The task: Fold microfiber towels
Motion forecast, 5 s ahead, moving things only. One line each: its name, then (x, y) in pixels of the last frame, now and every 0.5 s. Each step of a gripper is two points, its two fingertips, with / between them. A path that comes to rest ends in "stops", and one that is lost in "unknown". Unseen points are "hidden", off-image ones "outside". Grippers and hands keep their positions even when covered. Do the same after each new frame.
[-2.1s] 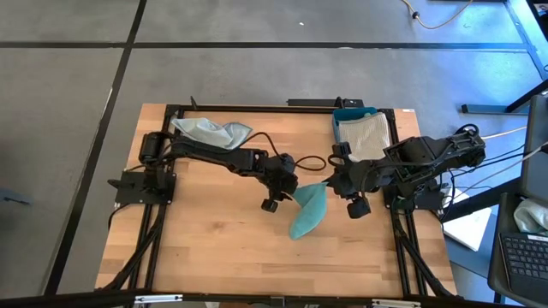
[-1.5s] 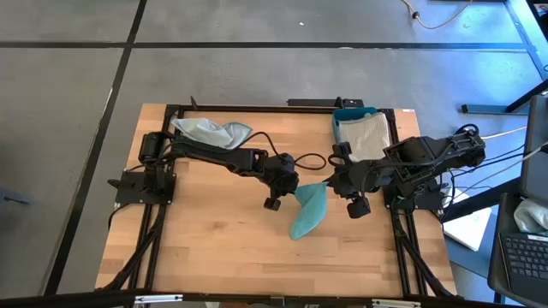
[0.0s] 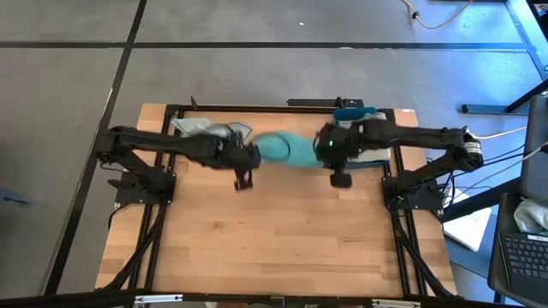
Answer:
teal microfiber towel: (287, 150) (286, 171) (286, 192) (284, 192) (284, 188) (283, 187) (283, 187) (283, 187) (283, 194) (282, 197) (281, 199)
robot's left gripper: (251, 160)/(251, 160) (244, 225)/(244, 225) (247, 199)/(247, 199) (243, 188)/(243, 188) (247, 177)/(247, 178) (244, 168)/(245, 173) (265, 197)/(265, 203) (257, 200)/(258, 205) (261, 217)/(261, 222) (272, 219)/(272, 225) (260, 200)/(259, 206)
robot's right gripper: (323, 168)/(323, 167) (332, 219)/(332, 218) (319, 194)/(319, 193) (318, 177)/(318, 176) (320, 173)/(320, 172) (320, 177)/(320, 170) (317, 197)/(315, 189) (317, 207)/(315, 198) (325, 209)/(324, 201) (314, 229)/(310, 220) (296, 218)/(295, 209)

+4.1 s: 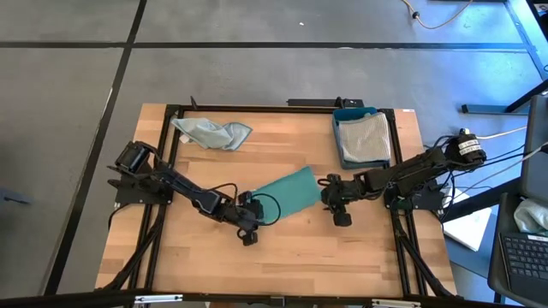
teal microfiber towel: (283, 195) (282, 197) (281, 199) (281, 203) (281, 210) (281, 211) (284, 211) stops
robot's left gripper: (263, 219)/(264, 224) (264, 208)/(265, 214) (258, 199)/(258, 205) (254, 217)/(255, 222) (260, 222)/(263, 226) (254, 227)/(254, 233) (261, 231)/(262, 237) (264, 236)/(265, 241) stops
robot's right gripper: (324, 210)/(323, 202) (309, 227)/(306, 218) (293, 223)/(291, 213) (286, 239)/(283, 230) (283, 257)/(278, 250) (273, 253)/(269, 246) (274, 253)/(269, 246) (286, 250)/(282, 244) (287, 260)/(283, 254) (280, 257)/(276, 250) (281, 255)/(278, 249)

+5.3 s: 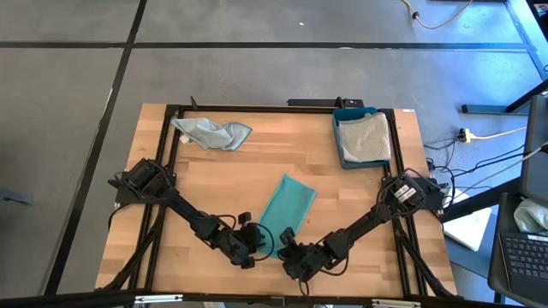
teal microfiber towel: (284, 216) (281, 228) (281, 228) (283, 220) (283, 220) (282, 220) (283, 216) (286, 215) (289, 213) (292, 210) (293, 208)
robot's left gripper: (264, 239)/(264, 244) (264, 239)/(263, 245) (264, 256)/(262, 263) (267, 244)/(266, 252) (263, 238)/(262, 252) (260, 242)/(261, 257) (260, 240)/(260, 254) (259, 241)/(260, 249) (263, 244)/(263, 244) (277, 215)/(277, 215) (281, 201)/(281, 201)
robot's right gripper: (281, 252)/(281, 252) (284, 268)/(283, 268) (278, 257)/(278, 256) (273, 244)/(273, 243) (274, 240)/(274, 239) (274, 237)/(274, 236) (277, 232)/(277, 231) (281, 230)/(281, 229) (285, 232)/(285, 231) (307, 216)/(307, 215) (312, 200)/(312, 200)

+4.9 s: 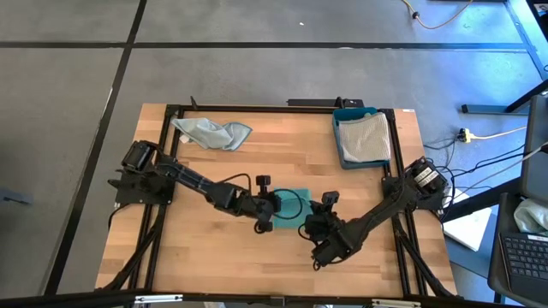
teal microfiber towel: (293, 208) (291, 206) (291, 201) (292, 197) (293, 195) (292, 194) (291, 192) stops
robot's left gripper: (281, 202)/(281, 202) (279, 195)/(279, 195) (278, 191)/(278, 191) (276, 185)/(277, 191) (276, 193)/(277, 199) (287, 203)/(287, 209) (288, 217)/(286, 224) (288, 209)/(286, 220) (286, 201)/(285, 211) (284, 199)/(284, 210) (284, 204)/(283, 208)
robot's right gripper: (312, 203)/(312, 203) (309, 192)/(309, 192) (309, 185)/(310, 185) (310, 188)/(310, 184) (315, 188)/(316, 181) (305, 228)/(304, 218) (302, 219)/(302, 207) (303, 212)/(303, 199) (305, 212)/(304, 200) (304, 210)/(303, 200) (303, 210)/(303, 207)

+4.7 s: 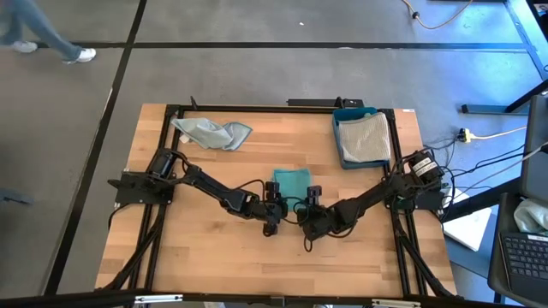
teal microfiber towel: (290, 190) (290, 189) (288, 190) (286, 191) (289, 186) (295, 173) (301, 160) (310, 146) (321, 151) (334, 155) (350, 155)
robot's left gripper: (284, 199)/(284, 209) (283, 206)/(283, 206) (283, 205)/(283, 205) (281, 199)/(281, 199) (282, 199)/(282, 199) (283, 191)/(283, 191) (300, 161)/(300, 161) (307, 141)/(307, 142) (295, 125)/(296, 130) (284, 125)/(284, 131) (279, 127)/(279, 132)
robot's right gripper: (303, 210)/(303, 201) (303, 209)/(303, 208) (302, 207)/(302, 206) (300, 213)/(301, 198) (294, 213)/(298, 198) (298, 199)/(298, 199) (316, 158)/(316, 158) (327, 139)/(327, 139) (332, 138)/(332, 138) (345, 145)/(346, 145) (365, 153)/(365, 153)

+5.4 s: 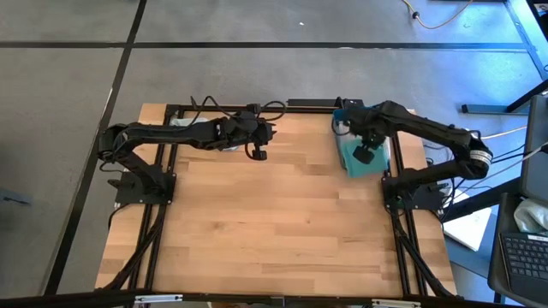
teal microfiber towel: (363, 156) (360, 147) (360, 143) (360, 139) stops
pale blue microfiber towel: (212, 134) (212, 134) (212, 134) (212, 134) (212, 134) (212, 134) (212, 134) (212, 134) (212, 134) (215, 139) (227, 157)
robot's left gripper: (276, 126)/(276, 131) (276, 126)/(276, 131) (274, 125)/(275, 130) (274, 125)/(274, 130) (274, 125)/(274, 130) (273, 126)/(274, 131) (259, 124)/(259, 129) (239, 127)/(240, 132) (237, 138)/(240, 147) (232, 149)/(236, 155) (246, 177)/(246, 177)
robot's right gripper: (373, 143)/(373, 143) (368, 132)/(369, 131) (368, 124)/(368, 123) (366, 123)/(371, 117) (359, 117)/(368, 107) (367, 128)/(373, 123) (369, 132)/(374, 127) (319, 133)/(321, 126) (307, 152)/(307, 142) stops

